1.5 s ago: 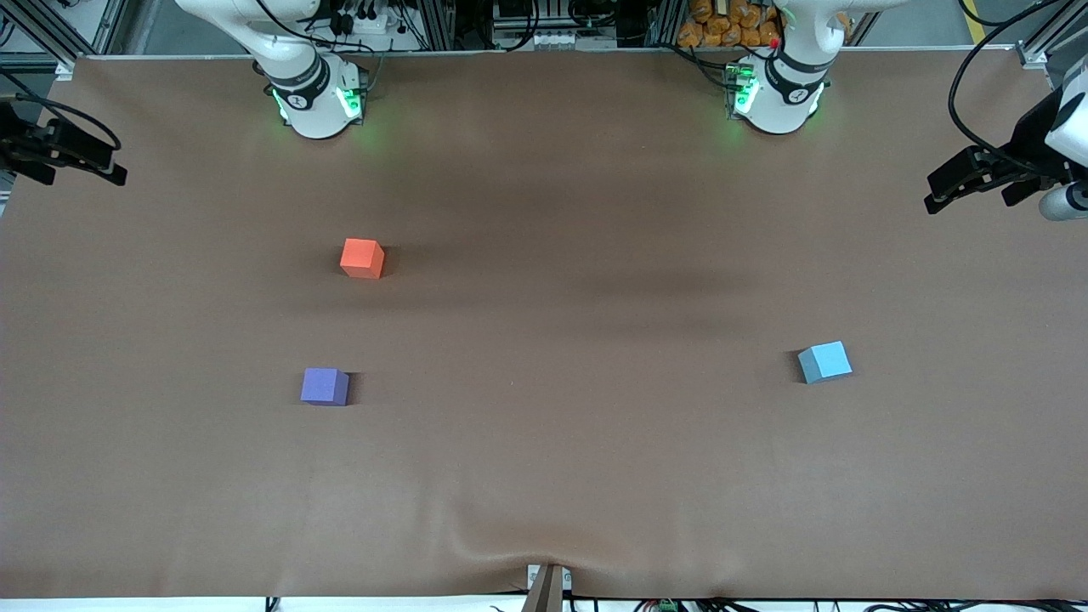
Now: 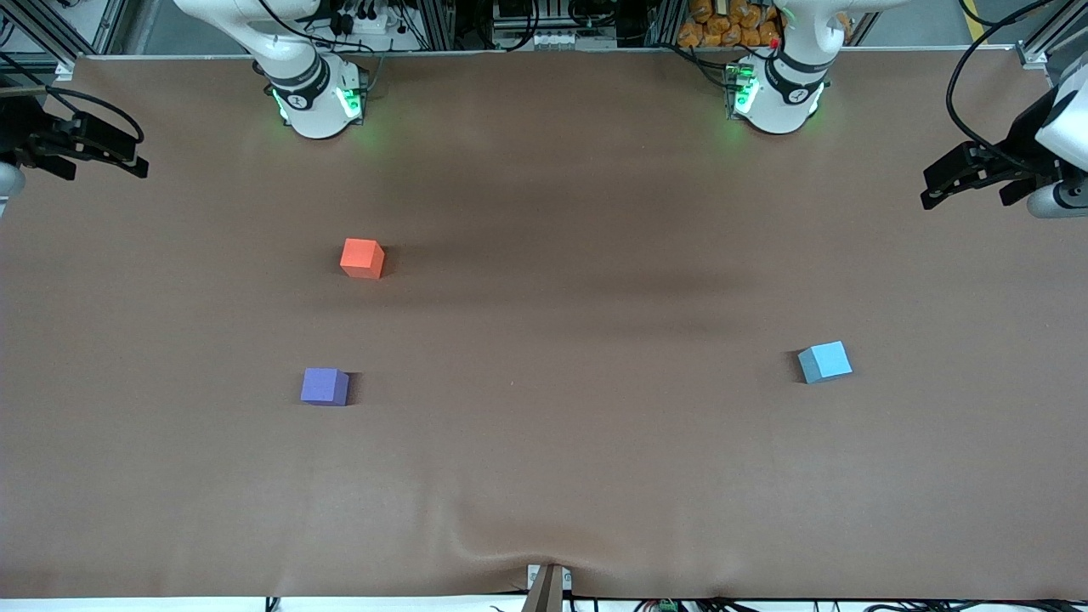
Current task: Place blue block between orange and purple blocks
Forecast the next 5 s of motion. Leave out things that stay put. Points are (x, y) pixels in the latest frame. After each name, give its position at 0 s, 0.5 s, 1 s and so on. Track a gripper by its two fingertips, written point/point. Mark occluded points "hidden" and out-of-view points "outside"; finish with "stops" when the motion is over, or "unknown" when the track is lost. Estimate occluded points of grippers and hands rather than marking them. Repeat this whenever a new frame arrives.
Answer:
robot's left gripper: (927, 204)/(999, 199) (930, 206)/(1002, 201) (935, 215)/(1006, 209) (913, 249)/(979, 243) (864, 312)/(921, 308) (827, 354)/(878, 351) (814, 363)/(861, 361) (811, 370)/(856, 367) (809, 370)/(855, 366) (807, 368)/(849, 365) (811, 369)/(838, 368)

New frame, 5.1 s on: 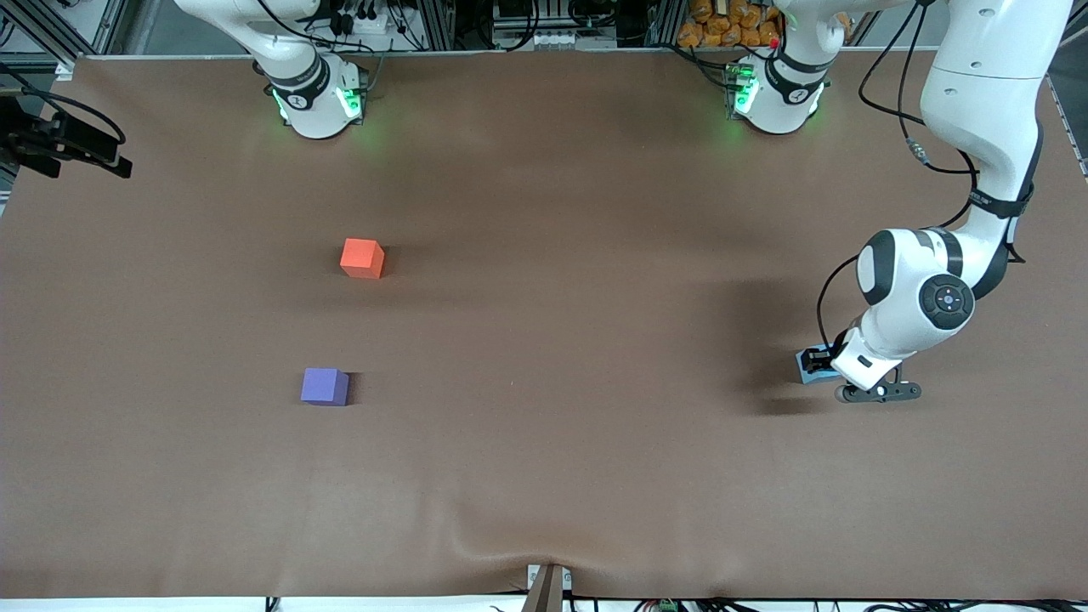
light blue block: (821, 364) (745, 359) (670, 355) (594, 351) (519, 330) (478, 313) hidden hidden hidden (478, 304) (478, 304)
robot's left gripper: (810, 369)/(836, 368) (773, 375)/(800, 374) (688, 367)/(716, 364) (588, 353)/(616, 347) (505, 328)/(533, 324) (463, 312)/(490, 309) (465, 309)/(490, 308) (463, 305)/(492, 305) (453, 319)/(500, 319) (559, 322)/(618, 309) (724, 339)/(792, 327)
robot's right gripper: (62, 171)/(128, 171) (60, 171)/(126, 171) (60, 171)/(126, 171) (60, 171)/(126, 171) (60, 175)/(126, 175) (88, 212)/(151, 212) (92, 216)/(154, 216) (104, 222)/(165, 221) (112, 222)/(174, 221) (114, 216)/(175, 215) (120, 209)/(180, 207)

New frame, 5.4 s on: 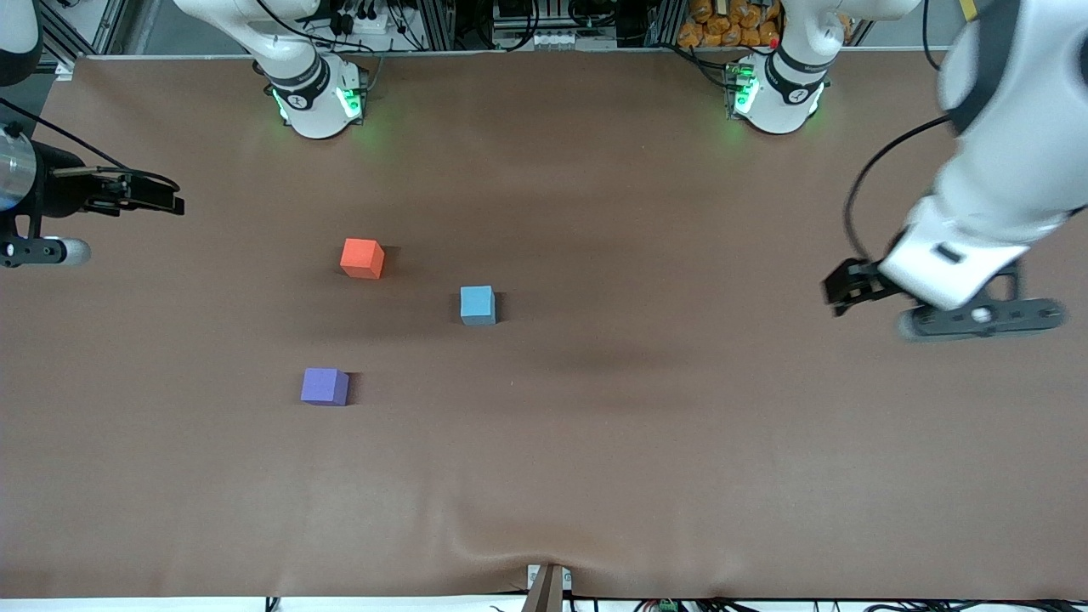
light blue block: (478, 304) (478, 304) (478, 304) (478, 304) hidden hidden hidden hidden (438, 330) (382, 319) (343, 312)
robot's left gripper: (839, 309)/(914, 305) (886, 274)/(958, 274) (890, 246)/(961, 250) (889, 241)/(960, 246) (886, 243)/(957, 248) (897, 247)/(968, 250) (907, 250)/(979, 254) (905, 250)/(979, 254) (915, 250)/(989, 254) stops
robot's right gripper: (121, 208)/(180, 207) (171, 210)/(226, 201) (345, 292)/(396, 275) (422, 320)/(469, 302) (454, 331)/(499, 314) (442, 324)/(486, 310) (450, 313)/(494, 306) (455, 311)/(488, 306) (409, 331)/(438, 329) (327, 319)/(356, 321) (324, 313)/(351, 316)

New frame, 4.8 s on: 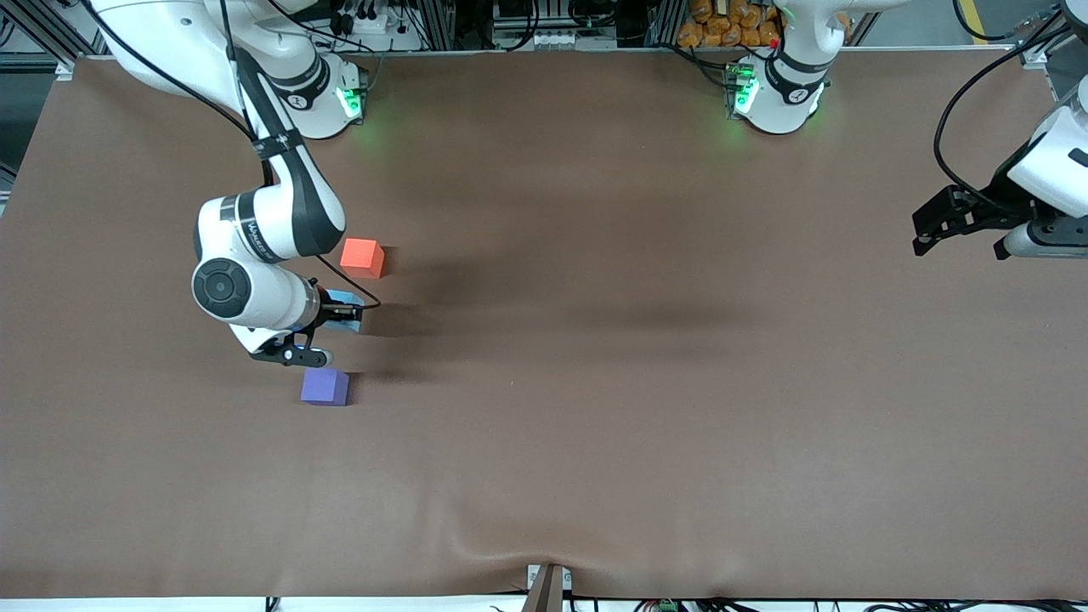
robot's right gripper: (324, 311)/(351, 314) (322, 320)/(348, 324) (315, 323)/(340, 326) (323, 323)/(348, 324) (320, 320)/(355, 321) (314, 320)/(357, 321) (301, 322)/(345, 324) (205, 303)/(253, 301) (110, 233)/(167, 230) (44, 189)/(112, 190) (41, 190)/(110, 191)

